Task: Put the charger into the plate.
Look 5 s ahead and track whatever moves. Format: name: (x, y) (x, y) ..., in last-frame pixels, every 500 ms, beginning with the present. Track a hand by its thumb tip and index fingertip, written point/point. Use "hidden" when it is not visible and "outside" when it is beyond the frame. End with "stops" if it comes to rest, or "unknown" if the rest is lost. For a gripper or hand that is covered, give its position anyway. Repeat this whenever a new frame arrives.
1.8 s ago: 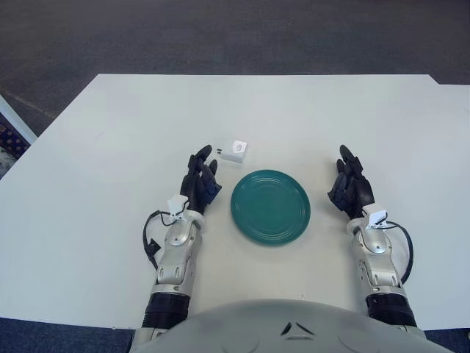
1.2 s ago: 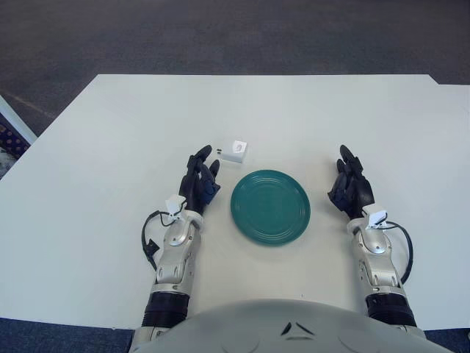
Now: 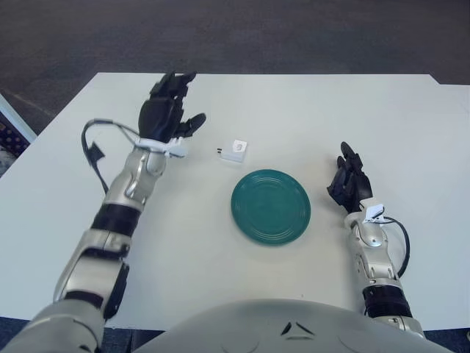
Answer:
left robot hand: (203, 115)/(195, 74) (214, 140)/(216, 102) (225, 164)/(238, 131) (228, 170)/(244, 137) (229, 168)/(246, 135) (234, 166)/(246, 136) (239, 165)/(246, 138) (239, 167)/(246, 139) (236, 166)/(245, 138) (232, 164)/(243, 136) (224, 160)/(238, 134)
right robot hand: (340, 157)/(343, 143) (340, 156)/(343, 142) (340, 156)/(344, 142) (339, 156)/(343, 142) (339, 156)/(343, 143) (339, 155)/(343, 142) (339, 156)/(343, 142) (337, 158)/(341, 144) (342, 160)/(346, 146) (348, 161)/(353, 148) (353, 162)/(357, 149)

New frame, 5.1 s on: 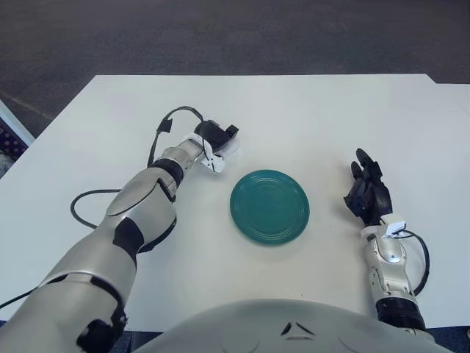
white charger: (226, 147) (224, 147) (239, 110) (253, 115) (263, 150) (269, 186) (273, 207) (274, 204) (274, 201) (275, 201) (278, 207)
green plate: (270, 207) (270, 207) (270, 207) (270, 207) (270, 207) (270, 207) (270, 207) (270, 207) (270, 207) (272, 204) (277, 194)
left robot hand: (222, 160)/(236, 133) (217, 160)/(234, 135) (234, 125)/(250, 95) (246, 130)/(268, 100) (253, 163)/(281, 136) (256, 196)/(293, 173) (259, 215)/(300, 194) (259, 212)/(300, 190) (259, 209)/(300, 187) (260, 211)/(300, 188) (263, 220)/(300, 197)
right robot hand: (354, 162)/(358, 149) (355, 161)/(360, 149) (355, 161)/(359, 148) (356, 161)/(360, 148) (354, 161)/(359, 148) (351, 161)/(356, 148) (349, 161)/(353, 148) (346, 161)/(352, 147) (343, 160)/(350, 147) (341, 160)/(349, 146) (339, 158)/(347, 145)

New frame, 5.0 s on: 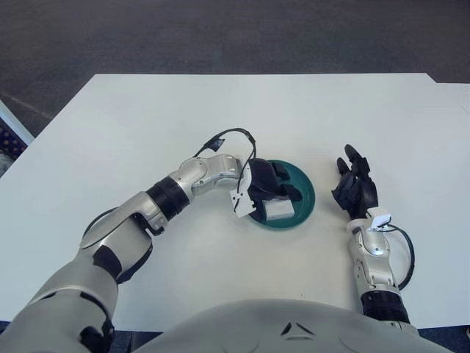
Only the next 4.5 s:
left robot hand: (263, 220)/(300, 197) (252, 210)/(292, 180) (253, 163)/(276, 120) (254, 101)/(247, 54) (228, 98)/(213, 74) (201, 125)/(188, 111) (215, 150)/(210, 136) (212, 152)/(207, 137) (208, 154)/(205, 139) (206, 156)/(203, 140)
right robot hand: (339, 158)/(347, 145) (339, 157)/(347, 144) (337, 156)/(346, 144) (336, 156)/(344, 142) (337, 155)/(346, 142) (338, 155)/(346, 142) (335, 155)/(343, 143) (333, 154)/(341, 142) stops

